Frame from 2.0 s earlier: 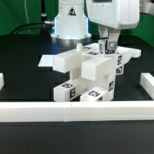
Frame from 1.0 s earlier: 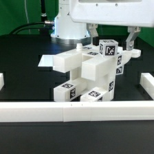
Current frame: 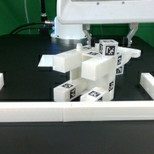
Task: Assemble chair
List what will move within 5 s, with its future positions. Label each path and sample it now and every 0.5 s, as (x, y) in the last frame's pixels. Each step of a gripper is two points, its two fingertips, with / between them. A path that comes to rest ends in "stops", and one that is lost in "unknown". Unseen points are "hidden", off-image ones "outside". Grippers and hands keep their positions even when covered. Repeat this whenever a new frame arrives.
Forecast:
white chair assembly: (95, 71) (95, 71) (96, 71) (96, 71) (98, 71) stops
white tagged cube nut: (109, 48) (108, 48) (108, 48) (108, 48) (110, 48) (111, 49) stops
gripper: (96, 46)/(123, 46) (102, 46)/(116, 46) (103, 46)/(116, 46) (104, 45)/(116, 47) (107, 46)/(116, 47) (107, 45)/(118, 48) (102, 45)/(124, 49) (97, 45)/(129, 47) (96, 46)/(129, 46) (96, 47)/(126, 45) (104, 46)/(118, 46)

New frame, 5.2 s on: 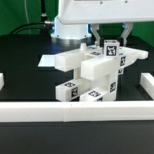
white chair assembly: (99, 71) (100, 71) (102, 71) (105, 71) (107, 71) stops
gripper: (104, 46)/(118, 46) (104, 46)/(118, 46) (105, 45)/(118, 46) (107, 45)/(117, 47) (108, 45)/(114, 47) (108, 46)/(111, 48) (109, 42)/(119, 46) (109, 30)/(136, 30) (107, 31)/(138, 30) (116, 28)/(146, 26) (119, 34)/(147, 33)

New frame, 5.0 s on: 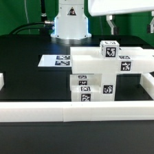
gripper: (119, 34)/(147, 33) (118, 37)/(144, 36) (112, 41)/(137, 41) (112, 49)/(135, 48) (108, 54)/(131, 53) (107, 55)/(130, 54) (110, 62)/(132, 62) (109, 64)/(130, 62) (106, 65)/(126, 64) (103, 70)/(123, 69) (109, 70)/(118, 69)

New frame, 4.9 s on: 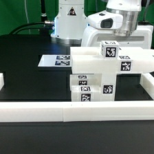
white tagged cube nut: hidden hidden (110, 42) (107, 26) (104, 30) (106, 35) (108, 36) (106, 36) (104, 36) (104, 38) (103, 40)
gripper: (106, 70)/(121, 69) (109, 70)/(118, 69) (103, 41)/(113, 40) (101, 28)/(111, 27) (98, 31)/(109, 31) (99, 37)/(109, 36) (101, 37)/(112, 37) (100, 38)/(110, 37) (98, 38)/(109, 37) (97, 41)/(108, 41) (97, 42)/(108, 41)

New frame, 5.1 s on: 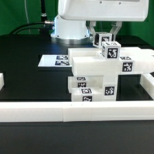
gripper: (97, 42)/(108, 41) (97, 41)/(108, 41) (96, 41)/(109, 42) (97, 41)/(109, 42) (97, 41)/(107, 43) (98, 41)/(108, 43) (89, 41)/(117, 43) (88, 42)/(117, 42) (88, 42)/(116, 41) (91, 43)/(110, 41) (95, 42)/(105, 42)

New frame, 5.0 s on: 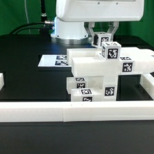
white tagged cube nut: (111, 51) (111, 51) (111, 51) (110, 51) (108, 51) (108, 51) (108, 51) (108, 51) (108, 51) (109, 51) (106, 51)
white tagged cube nut: (102, 40) (101, 40) (100, 41) (99, 41) (98, 41) (99, 41) (99, 41) stops
gripper: (95, 42)/(105, 42) (94, 43)/(105, 43) (95, 43)/(107, 43) (94, 43)/(105, 44) (96, 43)/(103, 44) (95, 42)/(108, 45) (90, 42)/(115, 44) (86, 43)/(115, 44) (90, 43)/(113, 43) (95, 43)/(107, 43) (95, 43)/(107, 44)

